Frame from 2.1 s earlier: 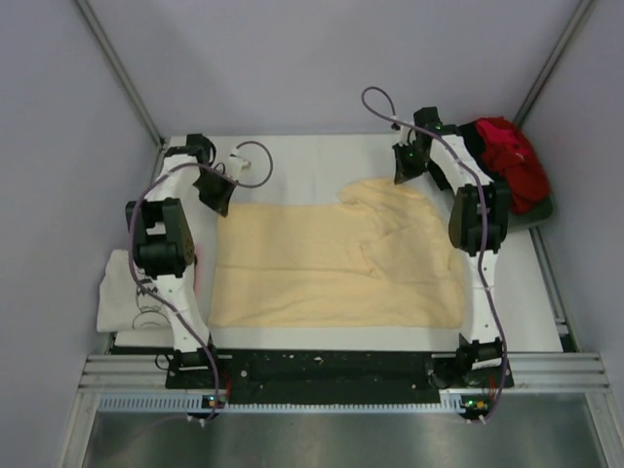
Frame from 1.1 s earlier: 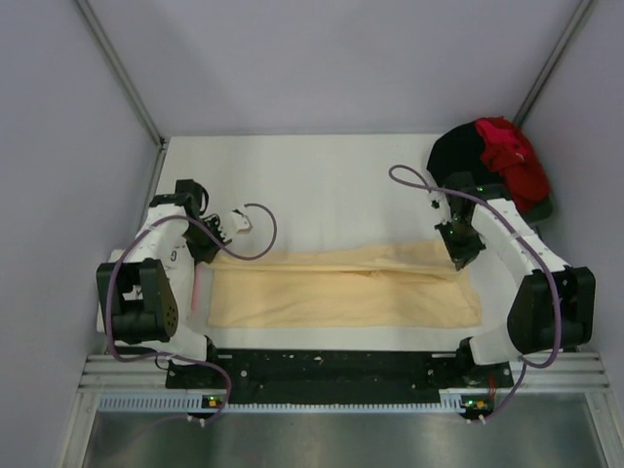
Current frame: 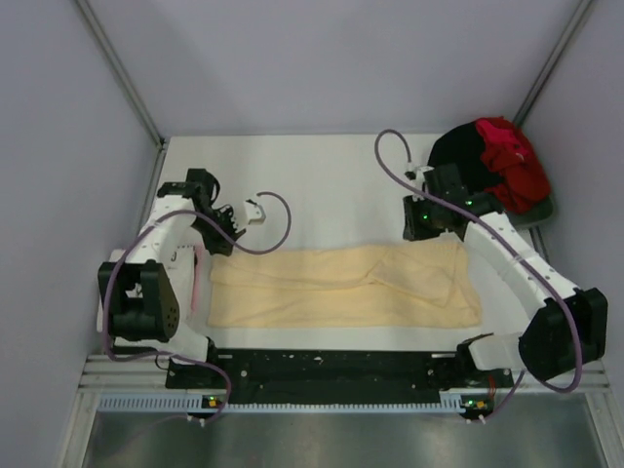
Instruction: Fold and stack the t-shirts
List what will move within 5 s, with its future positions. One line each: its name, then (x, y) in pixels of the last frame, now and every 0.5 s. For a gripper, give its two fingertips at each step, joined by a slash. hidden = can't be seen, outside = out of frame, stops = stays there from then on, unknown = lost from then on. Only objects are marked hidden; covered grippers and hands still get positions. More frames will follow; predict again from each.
pale yellow t-shirt: (346, 288) (346, 288) (345, 289) (345, 289) (345, 289) (337, 278) (319, 265) stops
robot's left gripper: (231, 254)/(231, 254) (244, 268)/(244, 268) (232, 297)/(232, 297) (226, 268)/(229, 274) (213, 242)/(223, 254) (215, 266)/(215, 266) (218, 313)/(218, 313) (211, 296)/(215, 305) (223, 255)/(228, 261) (225, 268)/(230, 275) (219, 292)/(225, 301)
robot's right gripper: (405, 236)/(411, 235) (352, 278)/(352, 278) (355, 292)/(356, 292) (369, 266)/(377, 264) (439, 252)/(457, 256) (433, 230)/(434, 230) (371, 172)/(377, 174) (386, 153)/(407, 157) (387, 197)/(388, 197) (394, 198)/(399, 200) (414, 198)/(420, 201)

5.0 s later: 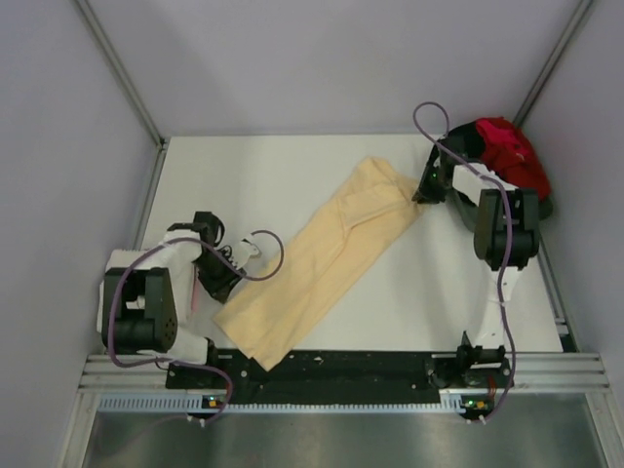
pale yellow t-shirt: (320, 262) (337, 249) (340, 249) (340, 249) (341, 247) (345, 234) (349, 217) (348, 209) stops
robot's left gripper: (220, 293)/(226, 301) (268, 315)/(266, 327) (270, 304)/(267, 321) (274, 325)/(265, 345) (276, 325)/(271, 337) (283, 305)/(283, 305) (307, 232)/(307, 232) (312, 211)/(312, 211) (312, 210)/(312, 210) (306, 177)/(315, 190) (299, 219)/(300, 236)
robot's right gripper: (413, 199)/(418, 201) (388, 160)/(392, 162) (387, 146)/(405, 147) (352, 319)/(350, 290) (350, 369)/(337, 346) (340, 327)/(340, 326) (369, 254)/(370, 253) (372, 228)/(372, 227) (374, 223)/(374, 222) (387, 197)/(391, 193) (359, 261)/(361, 241)

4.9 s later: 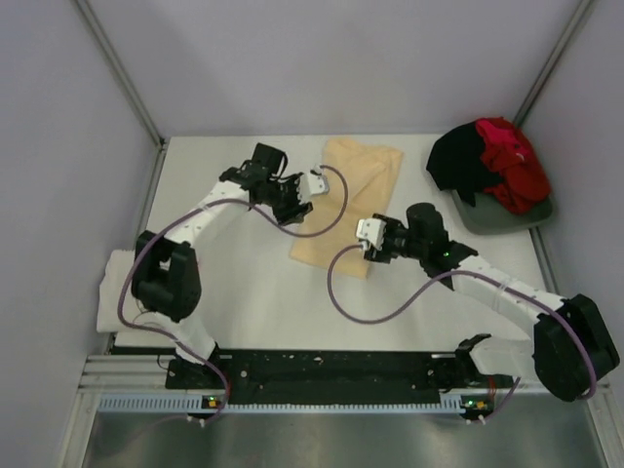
pale yellow t-shirt: (347, 208) (347, 208) (349, 221) (350, 259) (348, 269) (354, 263) (355, 260) (359, 258) (358, 259) (354, 261) (351, 263)
robot's left gripper: (300, 205)/(304, 220) (300, 241)/(298, 260) (296, 264)/(296, 264) (283, 288)/(283, 288) (311, 228)/(311, 228) (327, 213)/(327, 213) (327, 208)/(329, 212) (318, 213)/(319, 213) (328, 265)/(328, 265) (317, 276)/(318, 277) (322, 285)/(322, 285)
robot's right gripper: (364, 246)/(368, 226) (360, 279)/(359, 262) (363, 282)/(363, 281) (371, 306)/(371, 304) (395, 254)/(396, 253) (401, 239)/(402, 239) (403, 240)/(406, 237) (404, 214)/(410, 212) (369, 274)/(370, 274) (387, 279)/(388, 279) (361, 280)/(361, 280)

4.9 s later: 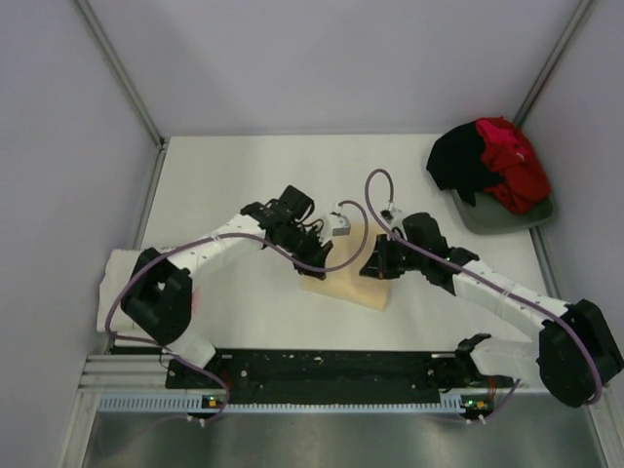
robot's left gripper: (325, 278)/(325, 278) (303, 288)/(304, 288) (304, 271)/(310, 275) (302, 288)/(309, 291) (309, 291)/(311, 292) (311, 292)/(311, 292) (310, 293)/(310, 293) (306, 295)/(309, 296) (296, 261)/(307, 265) (299, 256)/(321, 255) (317, 258)/(317, 258)
robot's right gripper: (360, 272)/(361, 272) (376, 302)/(376, 302) (388, 260)/(399, 262) (333, 188)/(344, 177) (323, 222)/(327, 216) (325, 225)/(327, 223) (319, 218)/(319, 217) (316, 213)/(320, 209) (340, 176)/(356, 170) (381, 231)/(400, 227) (396, 218)/(418, 214)

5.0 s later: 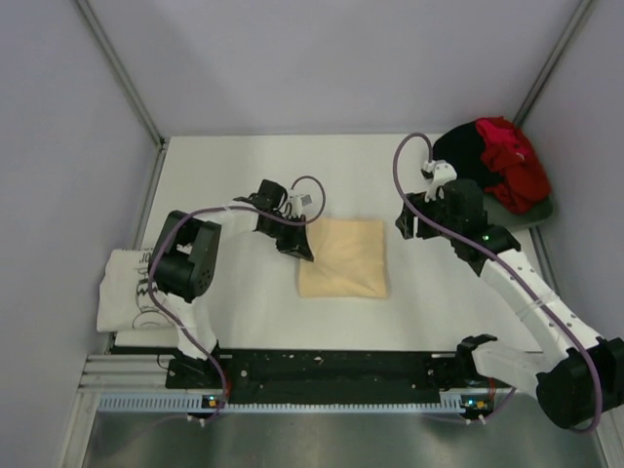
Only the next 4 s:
pale yellow t-shirt: (343, 258) (283, 275) (217, 279) (187, 278) (167, 275) (160, 278) (154, 279) (149, 279) (147, 280)
robot's left gripper: (312, 259)/(312, 259) (253, 263)/(253, 263) (188, 261)/(188, 261) (150, 256)/(150, 256) (130, 260)/(130, 260) (110, 270)/(114, 272) (98, 263)/(98, 263) (203, 221)/(228, 245) (252, 222)/(277, 241)
robot's right gripper: (398, 221)/(420, 216) (406, 231)/(429, 225) (409, 236)/(433, 229) (408, 238)/(440, 228) (408, 238)/(441, 227) (407, 238)/(439, 228) (407, 239)/(439, 228) (408, 241)/(443, 230) (411, 237)/(445, 228)

